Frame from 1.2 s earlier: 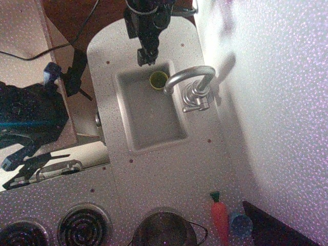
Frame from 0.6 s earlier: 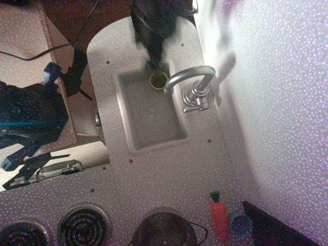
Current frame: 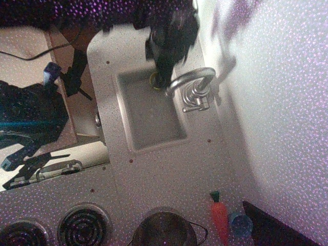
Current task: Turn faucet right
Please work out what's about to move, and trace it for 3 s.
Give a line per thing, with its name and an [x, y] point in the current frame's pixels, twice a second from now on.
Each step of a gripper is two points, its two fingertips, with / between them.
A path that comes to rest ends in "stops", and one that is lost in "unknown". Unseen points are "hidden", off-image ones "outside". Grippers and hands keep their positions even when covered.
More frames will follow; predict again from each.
silver faucet: [193, 84] [194, 85] [194, 85] [194, 84] [194, 87] [195, 89] [196, 90]
black robot gripper: [159, 88]/[163, 87] [144, 111]/[149, 112] [130, 111]/[134, 110] [155, 93]/[159, 93] [166, 104]/[170, 104] [159, 119]/[163, 119] [151, 132]/[155, 132]

